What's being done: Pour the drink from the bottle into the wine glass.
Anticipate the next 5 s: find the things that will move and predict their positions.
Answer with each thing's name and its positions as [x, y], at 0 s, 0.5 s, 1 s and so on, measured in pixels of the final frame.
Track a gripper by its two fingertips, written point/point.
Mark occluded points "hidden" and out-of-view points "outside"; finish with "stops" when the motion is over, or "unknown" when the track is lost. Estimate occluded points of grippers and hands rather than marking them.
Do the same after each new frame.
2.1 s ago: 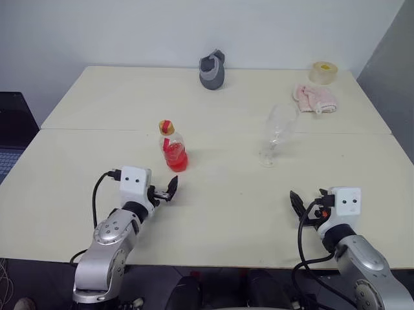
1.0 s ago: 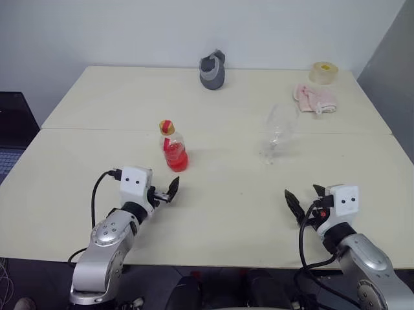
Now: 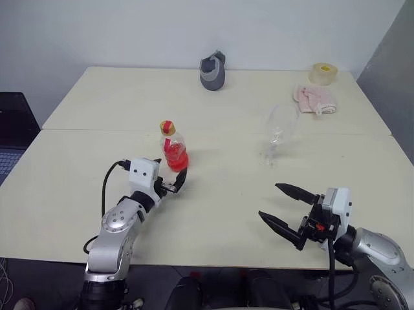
plastic bottle with red drink: [174, 149] [180, 149] [185, 149] [187, 149] [196, 153] [216, 158] [224, 156] [218, 154] [211, 154] [208, 156] [212, 151]
yellow bottle cap with red tape: [167, 127] [175, 129] [182, 130] [182, 129] [192, 131] [217, 134] [226, 132] [219, 129] [211, 127] [205, 130] [209, 127]
left gripper: [161, 159]/[187, 167] [170, 149]/[196, 157] [177, 142]/[202, 148] [178, 144]/[201, 150] [187, 146]/[208, 155] [212, 149]/[231, 162] [220, 148]/[239, 161] [216, 147]/[234, 161] [212, 146]/[228, 161] [209, 148]/[225, 163] [209, 143]/[227, 157]
right gripper: [259, 211]/[275, 185] [259, 208]/[277, 183] [261, 207]/[279, 184] [260, 193]/[280, 172] [253, 161]/[276, 143] [218, 131]/[239, 115] [210, 134]/[230, 119] [205, 131]/[216, 119] [198, 132]/[203, 117] [197, 138]/[203, 113] [206, 126]/[220, 105]

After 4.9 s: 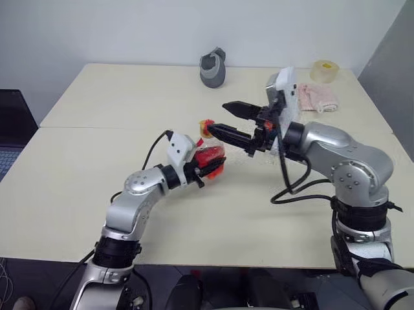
plastic bottle with red drink: [211, 152] [215, 149] [218, 147] [214, 158] [207, 174] [195, 160] [213, 152] [214, 152] [213, 150] [211, 148] [210, 145]
yellow bottle cap with red tape: [208, 128] [213, 125] [215, 125] [209, 134] [203, 148] [189, 135] [208, 128] [210, 127] [209, 125] [207, 121] [206, 118]
left gripper: [208, 143]/[226, 158] [212, 141]/[231, 154] [215, 139]/[234, 152] [215, 149]/[232, 164] [212, 165]/[226, 183] [193, 151]/[212, 165] [210, 144]/[230, 158] [212, 144]/[230, 158] [210, 142]/[229, 157] [209, 140]/[227, 154] [208, 138]/[226, 152]
right gripper: [206, 127]/[222, 105] [202, 120]/[214, 106] [201, 117]/[208, 108] [194, 125]/[198, 114] [193, 133]/[195, 119] [203, 129]/[215, 99] [193, 123]/[212, 96] [191, 126]/[210, 100] [196, 127]/[214, 101] [201, 128]/[219, 101] [206, 129]/[224, 102]

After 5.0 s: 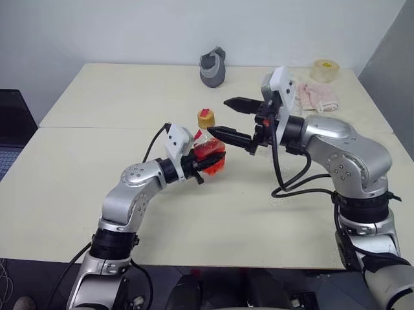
plastic bottle with red drink: [210, 145] [211, 145] [213, 146] [213, 144] [213, 142] [214, 143] [216, 144] [217, 144] [218, 145] [215, 148] [210, 154]
yellow bottle cap with red tape: [206, 118] [208, 118] [210, 119] [210, 118] [210, 114] [212, 116] [213, 118] [215, 118] [217, 116] [241, 96] [283, 173]
left gripper: [208, 138]/[226, 152] [209, 138]/[228, 152] [211, 139]/[229, 153] [211, 138]/[229, 152] [212, 136]/[230, 149] [213, 137]/[231, 151] [214, 138]/[232, 152] [215, 138]/[233, 153] [217, 138]/[235, 152] [213, 141]/[232, 156] [208, 147]/[227, 162]
right gripper: [206, 129]/[224, 102] [202, 122]/[220, 96] [204, 121]/[223, 95] [202, 119]/[221, 94] [191, 117]/[211, 92] [193, 116]/[207, 97] [195, 114]/[203, 102] [196, 112]/[202, 103] [198, 109]/[205, 99] [223, 91]/[230, 83] [267, 169]/[274, 163]

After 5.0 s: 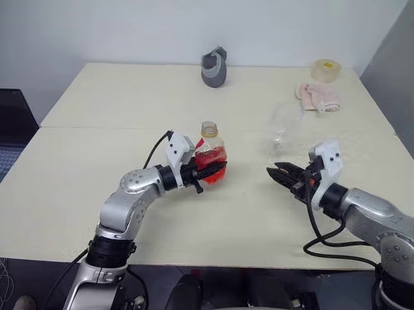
plastic bottle with red drink: [210, 154] [213, 154] [213, 153] [213, 153] [173, 143] [150, 120] [154, 127] [154, 133] stops
yellow bottle cap with red tape: [283, 173] [292, 172] [294, 177] [297, 182] hidden hidden hidden hidden hidden hidden hidden
left gripper: [208, 147]/[227, 162] [212, 147]/[230, 162] [212, 147]/[230, 161] [212, 147]/[230, 161] [163, 138]/[186, 145] [138, 118]/[162, 120] [142, 123]/[164, 125] [144, 130]/[168, 132] [140, 136]/[173, 139] [159, 149]/[186, 158] [182, 163]/[204, 178]
right gripper: [267, 169]/[274, 163] [276, 166]/[290, 162] [280, 171]/[300, 166] [283, 175]/[310, 170] [230, 160]/[252, 142] [215, 160]/[234, 137] [215, 160]/[234, 137] [216, 157]/[235, 135] [217, 156]/[237, 134] [232, 160]/[253, 142] [249, 164]/[273, 150]

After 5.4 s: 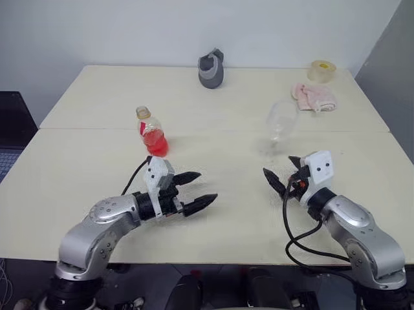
clear wine glass: [278, 133] [278, 133] [278, 133] [279, 130] [280, 127] [234, 132] [220, 135] stops
left gripper: [201, 174]/[218, 194] [200, 171]/[215, 195] [199, 170]/[214, 194] [199, 168]/[214, 191] [198, 169]/[213, 191] [156, 176]/[179, 189] [144, 184]/[170, 193] [150, 181]/[175, 192] [146, 174]/[171, 182] [143, 165]/[169, 170] [145, 149]/[171, 156]
right gripper: [263, 168]/[289, 156] [263, 158]/[289, 151] [261, 147]/[289, 142] [257, 142]/[286, 137] [261, 138]/[276, 135] [221, 144]/[232, 140] [211, 146]/[220, 142] [208, 153]/[227, 143] [218, 175]/[236, 157] [228, 197]/[243, 171] [231, 185]/[247, 161]

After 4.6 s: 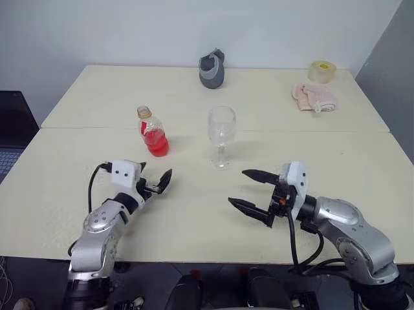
plastic bottle with red drink: [153, 133] [153, 133] [155, 132] [154, 132] [154, 132] [153, 132] [154, 133] [172, 106] [198, 87] [203, 84] [201, 84]
left gripper: [146, 162]/[172, 169] [145, 145]/[170, 153] [145, 137]/[170, 145] [138, 131]/[163, 140] [139, 129]/[164, 136] [146, 123]/[171, 131] [146, 123]/[167, 129] [166, 96]/[185, 104] [192, 78]/[211, 89] [198, 74]/[212, 91] [197, 71]/[204, 94]
right gripper: [228, 198]/[242, 172] [232, 182]/[248, 159] [233, 181]/[249, 159] [232, 181]/[249, 158] [233, 180]/[250, 158] [234, 179]/[251, 157] [234, 179]/[252, 156] [233, 165]/[253, 143] [234, 141]/[256, 122] [234, 132]/[258, 115] [234, 130]/[258, 114]

